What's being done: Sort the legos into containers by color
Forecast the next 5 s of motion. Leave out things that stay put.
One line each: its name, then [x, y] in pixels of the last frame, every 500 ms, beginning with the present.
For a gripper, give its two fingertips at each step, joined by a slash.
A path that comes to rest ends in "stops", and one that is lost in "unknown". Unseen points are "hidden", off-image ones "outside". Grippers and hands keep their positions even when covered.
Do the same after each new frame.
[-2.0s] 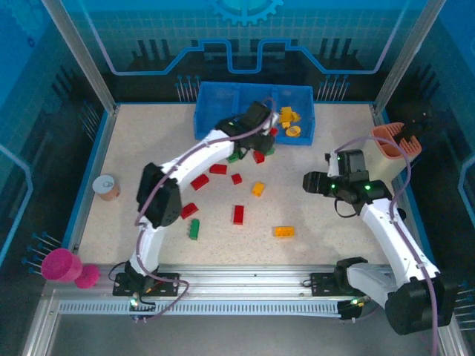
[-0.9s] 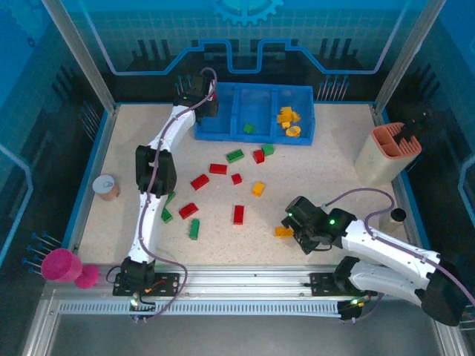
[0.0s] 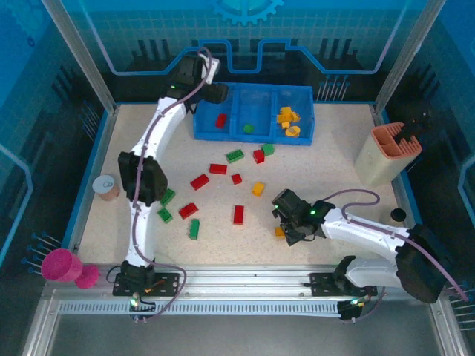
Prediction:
long yellow lego brick: [284, 231] [281, 233] [282, 234] [287, 193] [293, 134] hidden hidden hidden [294, 124] stops
small yellow lego brick: [258, 189] [258, 189] [258, 189] [258, 189] [258, 189] [258, 189] [258, 189] [258, 189] [258, 189] [261, 191] [279, 177]
robot's left gripper: [205, 85]/[223, 91] [195, 71]/[215, 78] [169, 69]/[195, 77] [151, 113]/[178, 120] [147, 133]/[174, 140] [139, 138]/[168, 145] [137, 139]/[167, 147] [138, 145]/[168, 153] [135, 147]/[167, 156] [137, 151]/[169, 159] [173, 186]/[197, 189]
robot's right gripper: [278, 216]/[287, 234] [284, 225]/[290, 238] [284, 228]/[289, 234] [287, 178]/[293, 183] [289, 116]/[296, 118] [279, 105]/[287, 105] [281, 110]/[295, 110] [270, 155]/[288, 161] [253, 178]/[270, 186] [256, 186]/[267, 191] [274, 175]/[282, 176]

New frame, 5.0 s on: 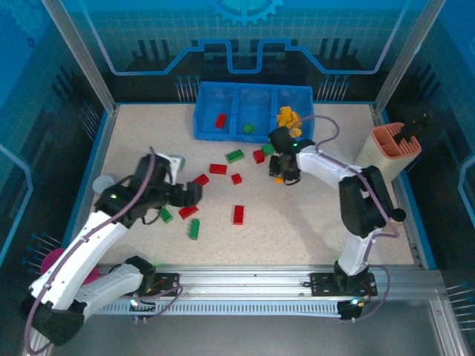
small yellow lego brick: [279, 177] hidden [282, 127] [282, 129] [281, 131] hidden hidden hidden [281, 131] hidden [281, 131]
long red lego brick: [238, 214] [238, 214] [237, 212] [233, 208] [230, 203] hidden hidden hidden [229, 106] [229, 106] hidden
robot's left gripper: [174, 186]/[198, 190] [218, 210]/[240, 215] [231, 206]/[252, 212] [231, 215]/[245, 218] [227, 201]/[234, 201] [211, 121]/[219, 121] [213, 111]/[221, 111] [210, 114]/[225, 114] [199, 112]/[217, 112] [168, 149]/[188, 148] [166, 154]/[187, 154]
robot's right gripper: [275, 174]/[283, 175] [288, 125]/[296, 124] [289, 123]/[297, 123] [282, 120]/[300, 118] [283, 121]/[301, 118] [261, 155]/[278, 151] [255, 159]/[270, 156] [250, 159]/[263, 156] [253, 160]/[260, 158] [229, 123]/[237, 120] [212, 118]/[219, 114]

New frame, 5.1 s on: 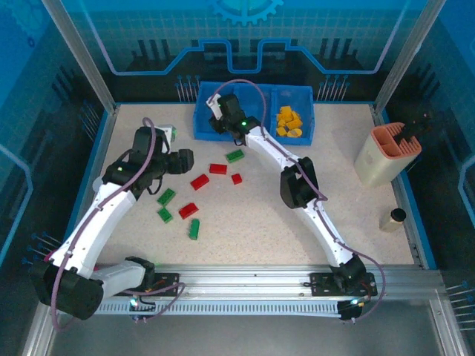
robot's left gripper: [167, 156]/[188, 156] [168, 156]/[189, 156] [165, 154]/[187, 154] [166, 155]/[188, 155] [166, 155]/[188, 155] [166, 155]/[188, 155] [163, 154]/[186, 154] [163, 154]/[186, 154] [163, 152]/[186, 152] [162, 150]/[186, 150] [164, 147]/[188, 148]
robot's right gripper: [213, 121]/[220, 116] [214, 130]/[224, 121] [260, 132]/[275, 129] [260, 148]/[278, 147] [259, 147]/[273, 147] [263, 147]/[273, 147] [268, 147]/[277, 146] [251, 111]/[259, 108] [241, 119]/[253, 115] [236, 119]/[252, 111] [225, 140]/[248, 136]

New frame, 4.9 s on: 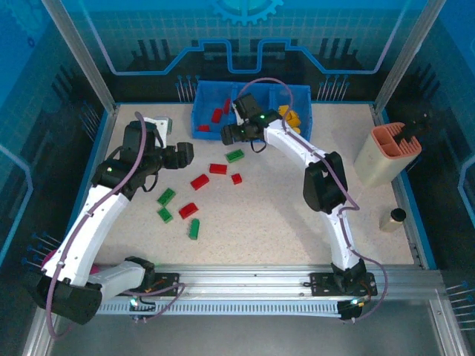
long green lego brick: [235, 156] [235, 156] [235, 156] [239, 159] [255, 119] [255, 123] [254, 127] [254, 128] stops
robot's left gripper: [164, 148]/[188, 148] [164, 147]/[188, 149] [165, 147]/[189, 149] [163, 150]/[189, 151] [182, 172]/[206, 176] [197, 169]/[220, 174] [206, 164]/[229, 169] [208, 164]/[230, 169] [209, 162]/[229, 166] [221, 134]/[240, 135] [226, 135]/[238, 136]
robot's right gripper: [227, 138]/[248, 134] [222, 155]/[244, 149] [226, 159]/[245, 153] [235, 161]/[247, 156] [244, 113]/[258, 109] [242, 117]/[256, 113] [242, 118]/[259, 112] [241, 120]/[259, 114] [240, 120]/[260, 113] [240, 120]/[260, 113] [235, 115]/[256, 114]

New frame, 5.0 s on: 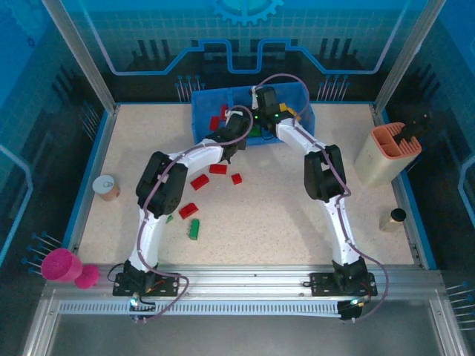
long red lego brick: [218, 169] [218, 169] [218, 169] [218, 169] hidden hidden hidden hidden hidden [216, 133] [215, 132]
robot's left gripper: [226, 135]/[238, 136] [226, 136]/[237, 138] [219, 125]/[239, 128] [203, 154]/[225, 156] [207, 165]/[229, 168] [209, 169]/[229, 171] [211, 170]/[226, 171] [208, 155]/[223, 156] [203, 128]/[219, 128] [203, 120]/[221, 120] [209, 131]/[229, 134]
robot's right gripper: [235, 115]/[256, 114] [239, 125]/[245, 126] [237, 117]/[248, 118] [241, 125]/[255, 123] [256, 154]/[274, 149] [259, 157]/[277, 153] [260, 159]/[277, 155] [263, 168]/[281, 164] [262, 180]/[279, 175] [259, 184]/[276, 179] [260, 180]/[278, 175]

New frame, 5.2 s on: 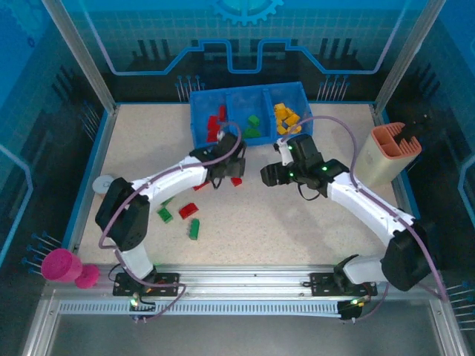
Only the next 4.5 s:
robot's left gripper: [219, 163]/[237, 165] [221, 188]/[237, 185] [231, 184]/[246, 181] [232, 187]/[240, 185] [233, 164]/[240, 162] [216, 124]/[222, 123] [221, 151]/[236, 149] [226, 176]/[241, 172] [228, 180]/[243, 175] [230, 180]/[240, 177]
robot's right gripper: [265, 174]/[283, 168] [268, 173]/[287, 168] [270, 175]/[288, 170] [274, 172]/[293, 168] [275, 174]/[293, 170] [274, 177]/[292, 174] stops

